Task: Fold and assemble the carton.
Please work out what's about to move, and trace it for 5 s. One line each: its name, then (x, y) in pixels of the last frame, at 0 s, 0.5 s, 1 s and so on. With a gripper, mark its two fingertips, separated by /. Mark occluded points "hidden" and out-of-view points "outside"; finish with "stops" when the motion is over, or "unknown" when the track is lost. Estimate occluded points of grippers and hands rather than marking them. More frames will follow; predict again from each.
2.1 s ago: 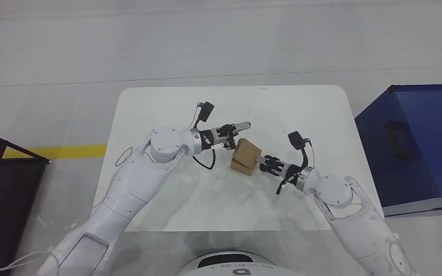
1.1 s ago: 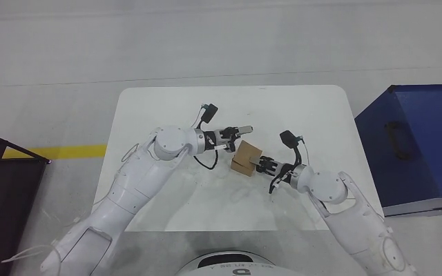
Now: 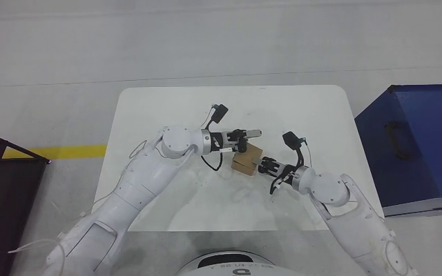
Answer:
robot's left gripper: (243, 146)/(261, 132) (242, 148)/(261, 135) (244, 138)/(259, 120) (247, 141)/(261, 122) (234, 136)/(248, 117) (240, 140)/(258, 125) (242, 137)/(259, 122) (248, 143)/(267, 130) (242, 139)/(263, 129) (237, 132)/(255, 120) (246, 140)/(266, 129)

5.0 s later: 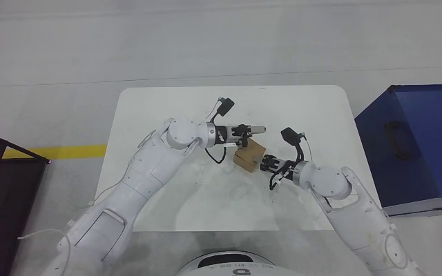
robot's left gripper: (246, 140)/(266, 129) (246, 138)/(266, 127) (230, 118)/(240, 98) (230, 132)/(236, 113) (242, 130)/(256, 115) (247, 133)/(263, 120) (246, 135)/(264, 124) (246, 131)/(262, 117) (248, 139)/(267, 129) (248, 141)/(269, 133) (248, 133)/(264, 121)
robot's right gripper: (252, 157)/(261, 161) (254, 153)/(266, 158) (267, 142)/(267, 142) (268, 142)/(270, 143) (263, 151)/(271, 158) (260, 149)/(268, 157) (257, 150)/(266, 157) (258, 151)/(266, 158) (258, 153)/(266, 159) (259, 153)/(269, 159) (263, 149)/(274, 157)

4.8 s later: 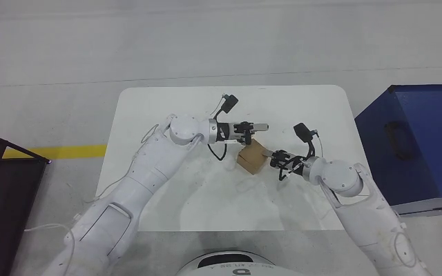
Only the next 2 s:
robot's left gripper: (250, 137)/(268, 126) (240, 126)/(253, 110) (231, 125)/(240, 108) (231, 126)/(239, 108) (224, 122)/(223, 101)
robot's right gripper: (261, 150)/(272, 158) (260, 149)/(275, 158) (255, 152)/(272, 160) (256, 152)/(273, 159) (283, 128)/(300, 145)

